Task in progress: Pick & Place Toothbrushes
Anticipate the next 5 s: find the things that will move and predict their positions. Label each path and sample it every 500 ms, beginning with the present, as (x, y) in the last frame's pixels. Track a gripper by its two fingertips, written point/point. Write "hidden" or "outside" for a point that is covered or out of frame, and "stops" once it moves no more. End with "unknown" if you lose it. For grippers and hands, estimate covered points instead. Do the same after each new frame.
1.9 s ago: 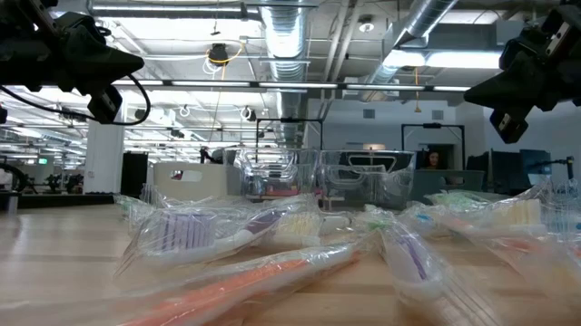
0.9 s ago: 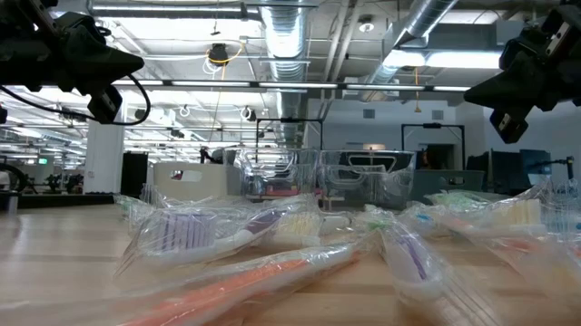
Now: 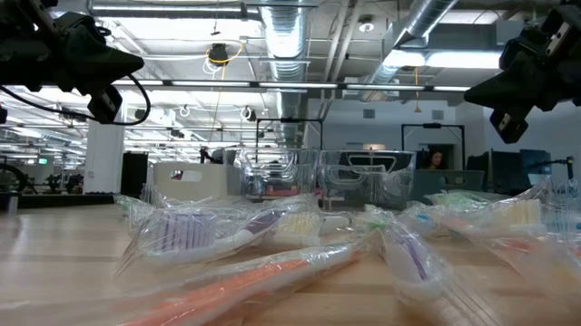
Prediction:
robot's left gripper: (142, 66)/(142, 66) (142, 66)/(142, 66) (142, 66)/(142, 66) (142, 66)/(142, 66) (142, 66)/(142, 66) (142, 66)/(142, 66) (142, 66)/(142, 66) (142, 66)/(142, 66) (143, 64)/(143, 64) outside outside

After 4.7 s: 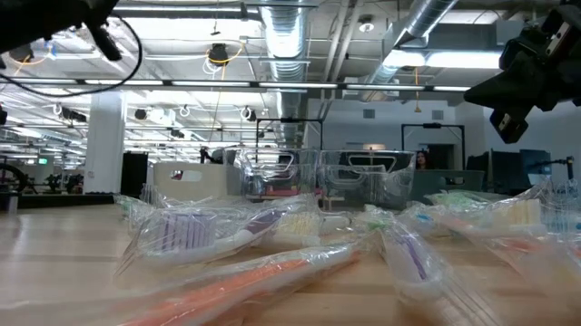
robot's left gripper: outside (212, 13)/(212, 13) outside outside (173, 39)/(172, 38) (212, 146)/(213, 145) (251, 84)/(251, 81) (263, 60)/(263, 58) (277, 37)/(278, 34) (277, 12)/(277, 8) outside
robot's right gripper: (465, 99)/(464, 100) (465, 99)/(464, 100) (465, 99)/(464, 100) (465, 99)/(464, 100) (465, 99)/(464, 100) (465, 99)/(464, 100) (465, 99)/(464, 100) (459, 81)/(459, 82) outside outside outside

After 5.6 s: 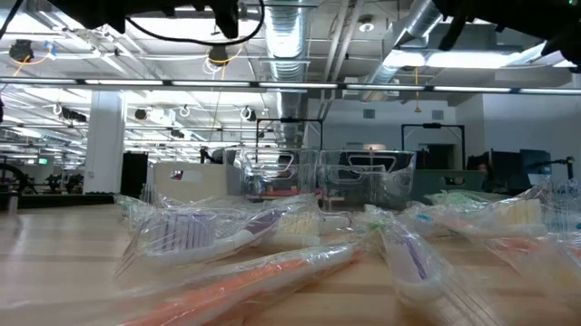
robot's left gripper: outside outside (206, 29)/(199, 25) outside outside outside outside outside stops
robot's right gripper: outside outside outside outside outside outside (397, 31)/(396, 40) (454, 52)/(456, 72) (487, 100)/(496, 115) (478, 135)/(489, 140) (493, 173)/(513, 173)

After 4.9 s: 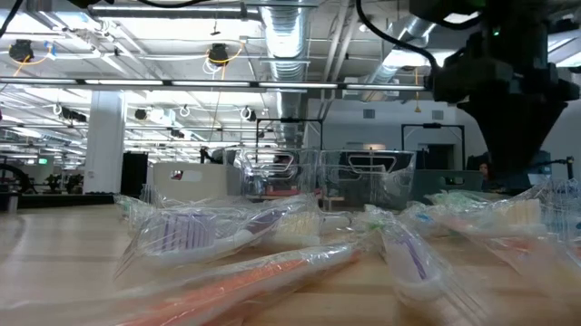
green toothbrush in clear wrapper: (484, 210) (484, 210) (484, 210) (485, 211) (473, 202) (434, 126) (389, 84) (368, 106) (364, 148) (360, 186) (356, 206)
robot's right gripper: (501, 173)/(519, 172) (472, 184)/(492, 181) (465, 211)/(482, 210) (478, 222)/(492, 220) (473, 213)/(475, 213) (437, 148)/(439, 148) (362, 62)/(363, 62) (352, 114)/(353, 114) (350, 162)/(351, 163) (345, 166)/(353, 168) (336, 146)/(352, 151)

